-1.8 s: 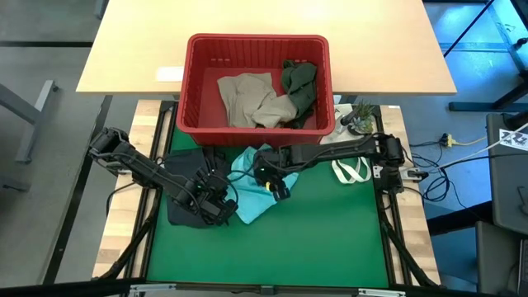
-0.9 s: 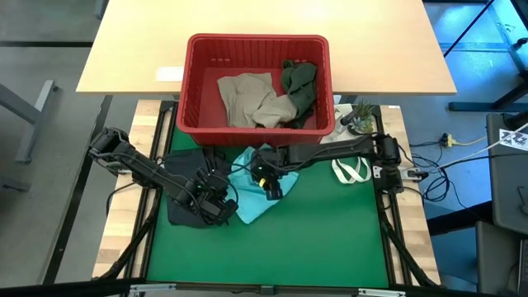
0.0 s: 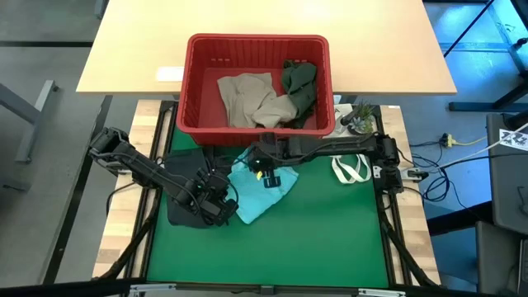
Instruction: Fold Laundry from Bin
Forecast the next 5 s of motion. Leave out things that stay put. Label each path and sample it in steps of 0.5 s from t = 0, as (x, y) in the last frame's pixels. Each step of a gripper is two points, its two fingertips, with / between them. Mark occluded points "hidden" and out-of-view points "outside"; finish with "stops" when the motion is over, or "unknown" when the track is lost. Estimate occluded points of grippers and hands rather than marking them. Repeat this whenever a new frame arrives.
robot's left gripper: (228, 187)/(228, 187) (228, 182)/(228, 182) (227, 177)/(227, 177) (226, 173)/(228, 176) (221, 168)/(228, 176) (219, 171)/(226, 178) (217, 170)/(223, 177) (206, 169)/(214, 178) (209, 174)/(218, 182) (227, 181)/(235, 190) (234, 174)/(240, 181)
robot's right gripper: (260, 159)/(260, 158) (254, 144)/(254, 144) (257, 141)/(257, 141) (257, 142)/(257, 142) (258, 145)/(258, 136) (258, 147)/(257, 137) (258, 146)/(257, 136) (259, 143)/(258, 133) (262, 161)/(261, 150) (260, 176)/(258, 165) (260, 177)/(259, 167)

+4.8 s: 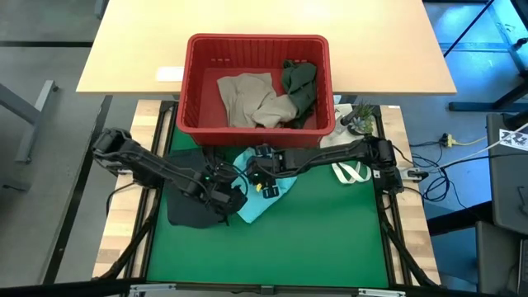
robot's left gripper: (233, 176)/(241, 185) (234, 175)/(238, 179) (235, 176)/(237, 179) (247, 171)/(248, 172) (248, 164)/(248, 164) (247, 165)/(247, 165) (248, 164)/(248, 164) (247, 185)/(247, 185) (244, 201)/(244, 201) (237, 197)/(237, 197) (236, 197)/(236, 197)
robot's right gripper: (259, 175)/(257, 165) (262, 179)/(261, 169) (263, 172)/(262, 162) (268, 170)/(268, 160) (273, 174)/(273, 164) (274, 174)/(275, 165) (272, 167)/(274, 157) (266, 191)/(266, 180) (255, 211)/(254, 200) stops

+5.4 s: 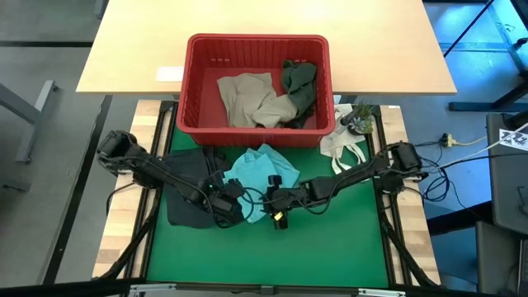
light blue shirt: (259, 181) (258, 181) (258, 181) (258, 181) (258, 180) (258, 180) (258, 184) (259, 194) (261, 201) stops
robot's left gripper: (239, 196)/(239, 196) (254, 202)/(256, 209) (261, 203)/(265, 220) (260, 209)/(262, 226) (260, 208)/(263, 225) (262, 210)/(265, 226) (261, 217)/(263, 234) (250, 228)/(249, 246) (247, 223)/(246, 240) (245, 225)/(244, 238) (244, 229)/(244, 230)
robot's right gripper: (261, 209)/(260, 198) (276, 201)/(275, 191) (293, 196)/(290, 186) (297, 186)/(294, 177) (295, 185)/(291, 177) (294, 182)/(291, 175) (291, 188)/(290, 186) (288, 210)/(288, 209) (291, 223)/(290, 222) stops

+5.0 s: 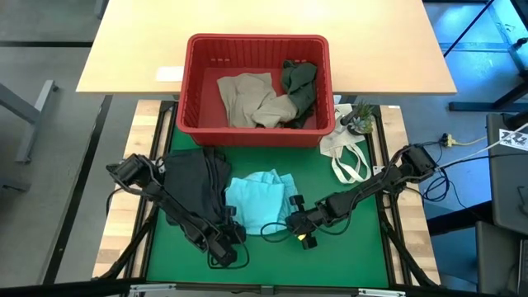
light blue shirt: (262, 203) (260, 201) (256, 198) (243, 192) (235, 186) (229, 181) (224, 177) (222, 177) (219, 179) (216, 183) (212, 184)
robot's left gripper: (244, 229)/(244, 230) (247, 214)/(247, 215) (235, 198)/(235, 198) (221, 180)/(221, 181) (221, 169)/(221, 169) (217, 160)/(217, 160) (214, 157)/(214, 158) (214, 149)/(214, 150) (201, 156)/(201, 156) (194, 168)/(194, 168) (187, 168)/(187, 169)
robot's right gripper: (289, 226)/(288, 225) (280, 230)/(279, 229) (259, 230)/(259, 229) (234, 221)/(234, 220) (221, 215)/(222, 214) (214, 200)/(214, 199) (210, 196)/(210, 195) (208, 191)/(208, 190) (205, 196)/(205, 195) (202, 196)/(202, 195) (197, 201)/(197, 200)

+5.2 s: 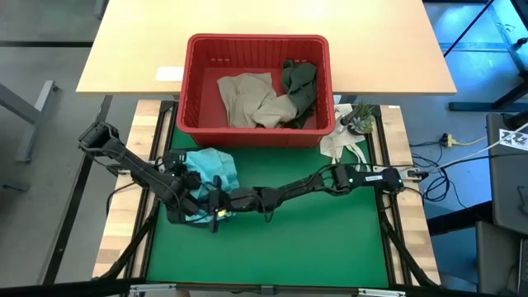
light blue shirt: (209, 185) (205, 183) (203, 185) (202, 185) (200, 187) stops
robot's left gripper: (182, 166)/(182, 167) (176, 164)/(176, 165) (168, 167)/(169, 176) (163, 179)/(164, 188) (166, 188)/(167, 195) (177, 198)/(181, 205) (175, 206)/(180, 212) (178, 229)/(184, 233) (185, 229)/(191, 232) (186, 226)/(192, 229) (184, 221)/(187, 223)
robot's right gripper: (189, 205)/(190, 204) (186, 203)/(186, 202) (185, 210)/(186, 203) (185, 215)/(187, 200) (190, 219)/(191, 203) (208, 210)/(206, 193) (211, 205)/(206, 189) (212, 205)/(207, 190) (212, 200)/(207, 185) stops

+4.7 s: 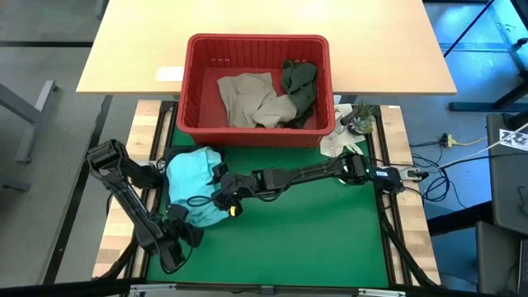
robot's left gripper: (183, 224)/(190, 227) (186, 222)/(186, 222) (169, 214)/(169, 214) (163, 215)/(164, 216) (154, 219)/(161, 223) (175, 220)/(181, 225) (176, 219)/(181, 224) (177, 219)/(182, 224) stops
robot's right gripper: (213, 198)/(208, 183) (213, 198)/(208, 183) (212, 198)/(207, 182) (205, 197)/(202, 181) (208, 202)/(203, 186) (207, 205)/(202, 190) (209, 209)/(205, 193) (208, 205)/(208, 189) (206, 205)/(207, 189) (205, 203)/(206, 196) (204, 210)/(204, 209)

